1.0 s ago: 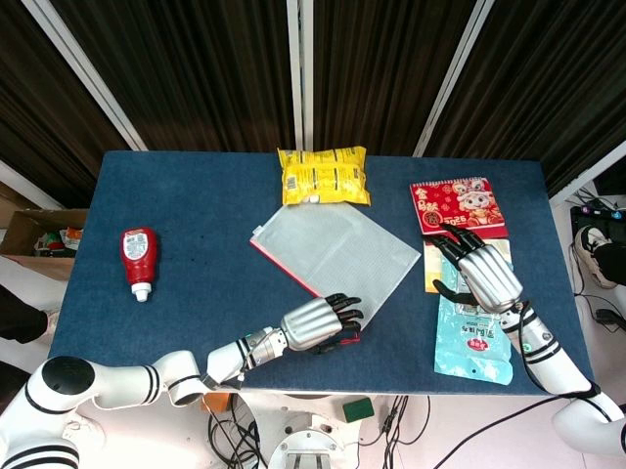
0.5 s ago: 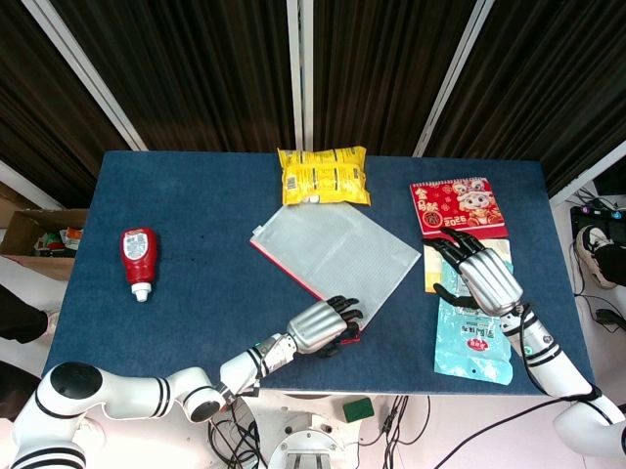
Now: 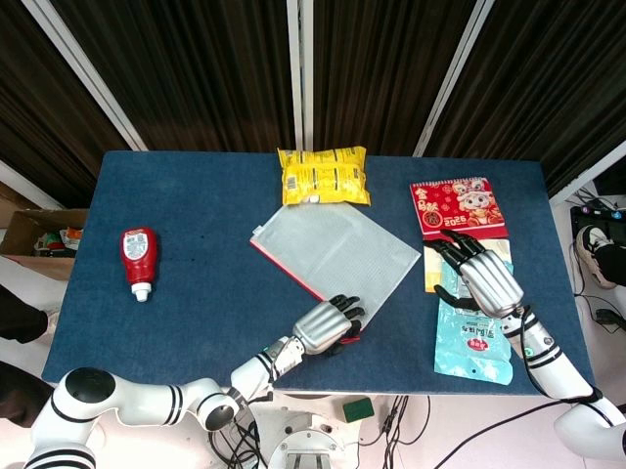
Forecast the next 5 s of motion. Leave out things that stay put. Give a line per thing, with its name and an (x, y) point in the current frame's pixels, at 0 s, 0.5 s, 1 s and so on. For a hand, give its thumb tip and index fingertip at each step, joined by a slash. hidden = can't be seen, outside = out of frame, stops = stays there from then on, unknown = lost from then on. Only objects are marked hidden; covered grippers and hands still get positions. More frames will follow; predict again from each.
mesh zipper pouch with red zipper: (335, 255) (335, 255) (335, 255) (335, 255) (333, 248) (326, 240) (324, 236) (324, 235) (324, 234) (325, 234) (328, 237)
left robot hand: (343, 341)/(360, 326) (344, 342)/(360, 328) (343, 341)/(358, 327) (344, 338)/(355, 327) (335, 312)/(342, 301) (330, 283)/(334, 272) (331, 273)/(334, 261) (329, 268)/(333, 257) (324, 267)/(328, 256) (318, 269)/(321, 258) (317, 273)/(319, 263)
right robot hand: (435, 286)/(424, 243) (435, 286)/(424, 243) (436, 287)/(424, 243) (436, 288)/(424, 244) (423, 301)/(407, 270) (391, 291)/(375, 263) (359, 280)/(347, 258) (345, 271)/(337, 255) (344, 266)/(340, 256) (345, 267)/(341, 257) (348, 275)/(342, 264)

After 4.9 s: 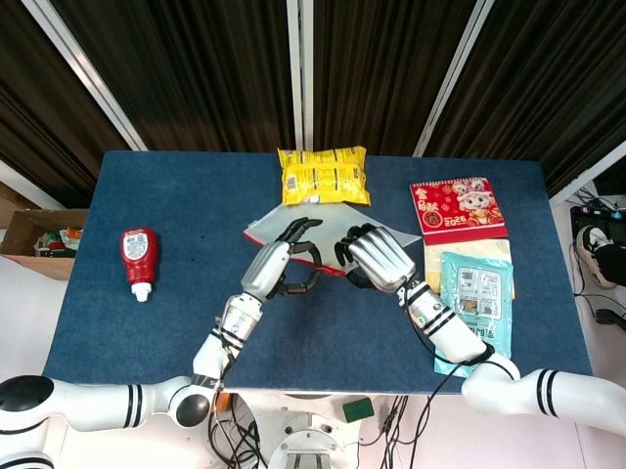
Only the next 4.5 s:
mesh zipper pouch with red zipper: (328, 236) (331, 238) (335, 238) (340, 240) (344, 253) (335, 254) (328, 262) (336, 276) (339, 285) (339, 285)
left robot hand: (317, 273)/(319, 263) (316, 273)/(317, 264) (310, 272)/(312, 264) (296, 268)/(298, 261) (259, 256)/(259, 247) (238, 245)/(237, 237) (226, 234)/(223, 200) (167, 232)/(157, 192) (107, 265)/(97, 224) (81, 305)/(74, 264)
right robot hand: (348, 274)/(342, 263) (345, 280)/(341, 270) (343, 279)/(341, 271) (352, 279)/(348, 270) (376, 285)/(371, 275) (376, 290)/(369, 278) (346, 299)/(341, 290) (383, 333)/(351, 274) (449, 312)/(431, 247) (506, 293)/(518, 230)

